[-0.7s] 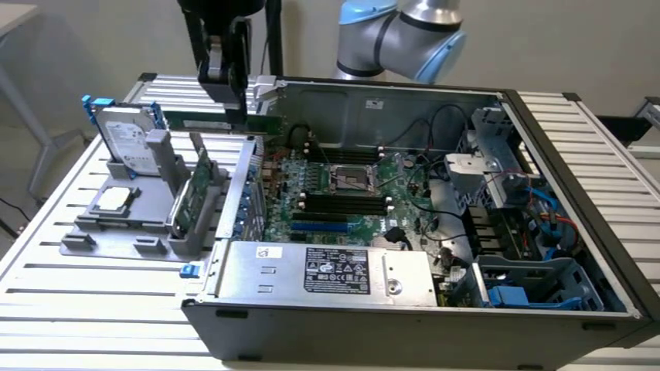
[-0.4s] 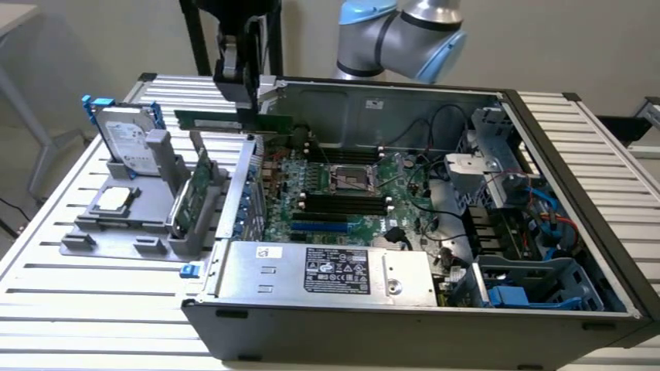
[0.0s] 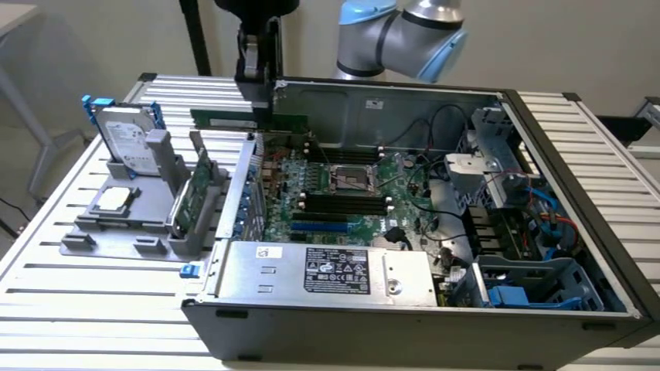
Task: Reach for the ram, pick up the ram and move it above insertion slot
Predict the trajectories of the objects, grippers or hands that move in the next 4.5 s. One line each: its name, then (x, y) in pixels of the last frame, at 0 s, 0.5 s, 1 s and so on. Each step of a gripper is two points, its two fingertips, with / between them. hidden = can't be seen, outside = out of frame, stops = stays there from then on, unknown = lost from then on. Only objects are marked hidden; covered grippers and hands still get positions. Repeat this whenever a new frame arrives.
green RAM stick: (250, 122) (269, 121) (289, 120) (307, 118) (324, 115) (335, 111) (344, 105) (349, 101) (352, 99) (354, 97)
gripper: (270, 120)/(270, 122) (290, 119)/(289, 121) (309, 119)/(309, 120) (328, 118)/(328, 119) (345, 115)/(345, 117) (356, 111)/(357, 112) (364, 105)/(364, 107) (368, 99)/(369, 100) (372, 95)/(372, 97) (372, 95)/(372, 96)

